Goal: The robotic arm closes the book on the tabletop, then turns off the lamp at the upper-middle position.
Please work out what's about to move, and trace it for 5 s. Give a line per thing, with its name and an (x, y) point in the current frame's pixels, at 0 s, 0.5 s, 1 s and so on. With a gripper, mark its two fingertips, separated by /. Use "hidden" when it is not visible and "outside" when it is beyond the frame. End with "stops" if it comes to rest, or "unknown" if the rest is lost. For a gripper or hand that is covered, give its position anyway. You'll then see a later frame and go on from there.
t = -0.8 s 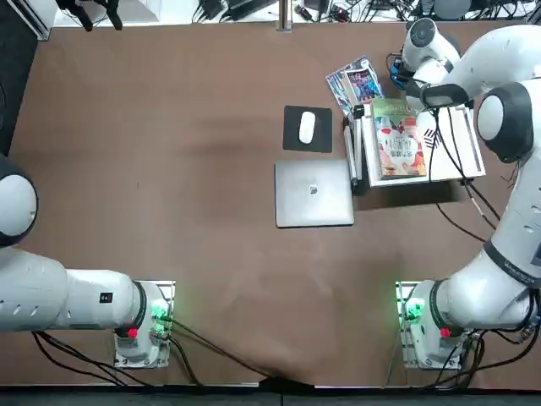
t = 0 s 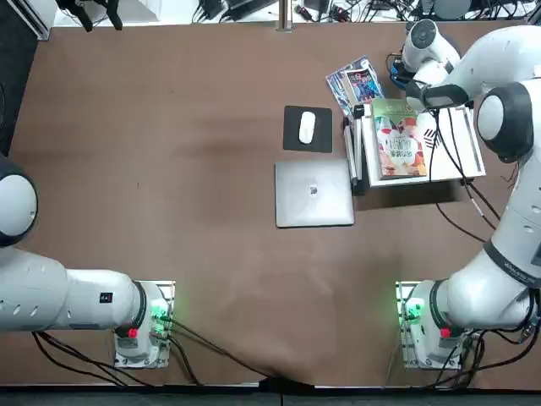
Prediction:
right gripper: (407, 78)/(410, 78) (407, 78)/(410, 78) (405, 79)/(408, 79) (403, 79)/(407, 79) (402, 73)/(407, 73) (401, 66)/(407, 66) (401, 59)/(410, 59) (404, 49)/(427, 48) (419, 44)/(448, 43) (437, 39)/(468, 39) (450, 37)/(481, 37)

